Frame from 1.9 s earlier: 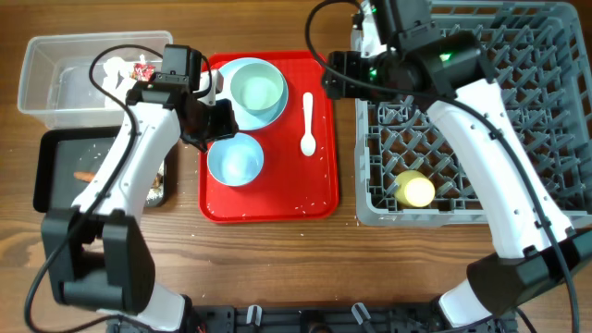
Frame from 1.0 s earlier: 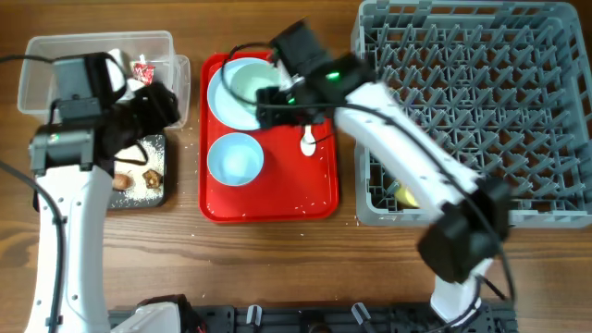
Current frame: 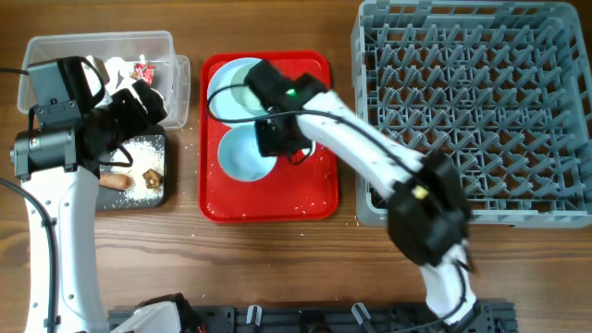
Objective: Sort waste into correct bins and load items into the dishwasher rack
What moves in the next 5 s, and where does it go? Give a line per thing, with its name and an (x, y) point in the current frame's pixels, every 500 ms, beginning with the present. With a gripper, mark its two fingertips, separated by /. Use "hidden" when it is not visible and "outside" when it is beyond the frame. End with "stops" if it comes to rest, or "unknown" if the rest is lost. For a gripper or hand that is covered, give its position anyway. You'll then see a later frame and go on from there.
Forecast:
light blue bowl: (246, 154) (391, 60) (447, 22) (443, 23) (434, 31) (415, 51) (404, 61) stops
robot's right gripper: (276, 150)/(276, 150) (452, 55)/(452, 55) (447, 8)/(447, 8) (460, 8)/(460, 8) (453, 23)/(453, 23) (406, 37)/(424, 25) (345, 41)/(382, 20) (275, 80)/(284, 81) (272, 100)/(287, 103) (273, 102)/(285, 105) (282, 100)/(282, 100)

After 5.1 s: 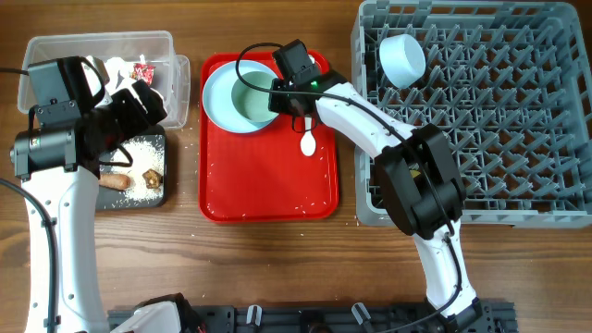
pale green bowl: (256, 96) (324, 65) (438, 57) (462, 80) (455, 93) (438, 95) (408, 125) stops
light blue plate: (242, 96) (243, 97) (243, 97) (243, 97) (243, 97) (243, 97) (243, 97) (243, 97) (243, 97) (243, 98) (258, 93)
robot's right gripper: (282, 100)/(282, 100) (329, 56)/(330, 56) (481, 80)/(482, 80) (473, 69)/(473, 69) (460, 79)/(460, 79) (438, 81)/(439, 81) (381, 103)/(414, 75) (277, 67)/(319, 61) (272, 105)/(296, 110) (274, 108)/(285, 113) (288, 109)/(289, 109)

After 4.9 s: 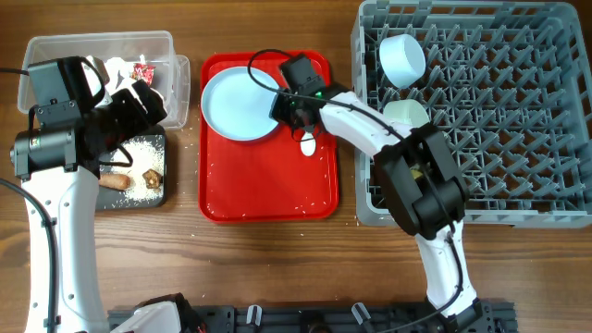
light blue plate: (241, 104) (325, 51) hidden (467, 83) stops
white plastic spoon: (308, 125) (308, 125) (308, 125) (308, 125) (308, 125) (308, 125) (308, 125) (308, 125) (304, 124) (309, 115) (398, 113)
robot's right gripper: (281, 113)/(281, 113) (325, 51)/(325, 52) (535, 43)/(535, 43) (505, 50)/(505, 50) (458, 66)/(509, 48) (352, 46)/(388, 39) (300, 104)/(321, 104) (303, 124)/(320, 124) (304, 128)/(309, 128) (307, 129)/(308, 129) (369, 63)/(370, 63)

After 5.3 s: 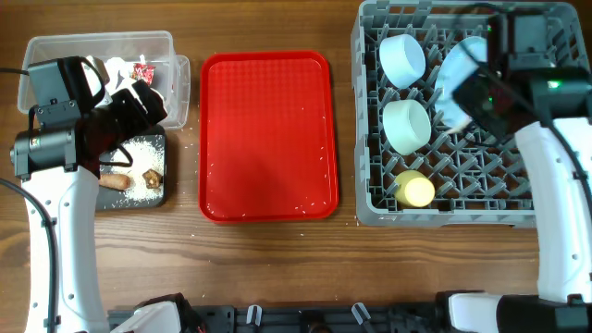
white plastic spoon: (475, 116) (472, 162) hidden hidden hidden (458, 173) stops
robot's left gripper: (117, 124)/(160, 99) (117, 124)/(160, 99) (117, 124)/(160, 99) (117, 124)/(160, 99) (117, 124)/(160, 99) (117, 124)/(160, 99) (117, 124)/(160, 99) (117, 124)/(160, 99) (123, 139)/(168, 124) (147, 171)/(193, 166) (145, 172)/(191, 169)
robot's right gripper: (477, 104)/(478, 105) (480, 157)/(480, 158) (466, 125)/(493, 167) (428, 152)/(485, 155) (430, 115)/(489, 111) (409, 167)/(458, 158) (408, 174)/(457, 166) stops

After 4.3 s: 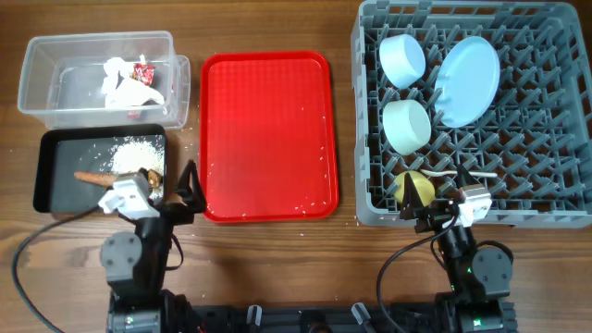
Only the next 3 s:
robot's left gripper: (145, 168)/(190, 162) (145, 173)/(191, 169) (151, 178)/(195, 173) stops

